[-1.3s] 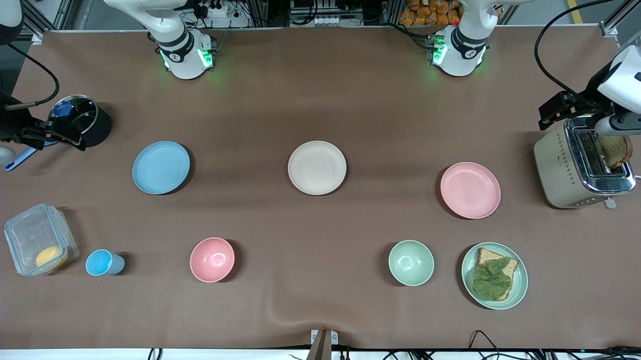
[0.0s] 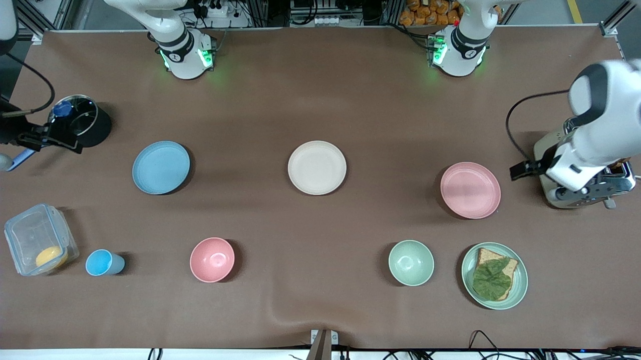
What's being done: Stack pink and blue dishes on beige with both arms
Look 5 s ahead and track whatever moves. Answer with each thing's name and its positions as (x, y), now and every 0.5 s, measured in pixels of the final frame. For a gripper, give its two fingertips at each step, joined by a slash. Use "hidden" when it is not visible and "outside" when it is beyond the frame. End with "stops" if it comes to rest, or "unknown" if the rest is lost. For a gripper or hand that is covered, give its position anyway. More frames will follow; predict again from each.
pink plate: (471, 190) (471, 190) (471, 190) (435, 183) (400, 176) (368, 172) (340, 170) (314, 169) stops
robot's left gripper: (515, 177)/(548, 174) (499, 184)/(525, 179) (490, 187)/(507, 184) (498, 188)/(500, 188) (454, 178)/(455, 178) (372, 158)/(373, 158) (344, 162)/(345, 162) (341, 165)/(342, 165) (341, 165)/(342, 165) (339, 163)/(341, 163) (332, 166)/(349, 165)
robot's right gripper: (42, 148)/(80, 150) (39, 156)/(72, 160) (63, 173)/(93, 175) (86, 181)/(113, 179) (106, 180)/(130, 175) (121, 180)/(143, 174) (135, 174)/(145, 171) (141, 170)/(141, 170) stops

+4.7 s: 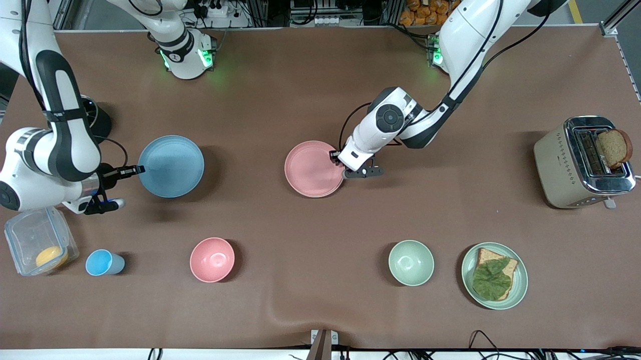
blue plate: (171, 166) (178, 167) (214, 166) (259, 157) (294, 153) (311, 157) (316, 161) (315, 167) stops
robot's left gripper: (336, 163)/(344, 162) (337, 170)/(362, 167) (410, 178)/(441, 170) (481, 169)/(520, 161) (521, 154)/(566, 151) (525, 153)/(568, 150) (530, 153)/(574, 152) (529, 153)/(573, 152) (530, 153)/(574, 152) (525, 148)/(568, 148) (525, 142)/(567, 141)
robot's right gripper: (142, 169)/(143, 169) (146, 169)/(147, 169) (181, 166)/(182, 166) (228, 153)/(230, 153) (267, 149)/(268, 149) (284, 154)/(285, 154) (287, 157)/(289, 157) (277, 166)/(297, 167) (242, 179)/(268, 183) (187, 184)/(215, 189) (119, 177)/(150, 182)

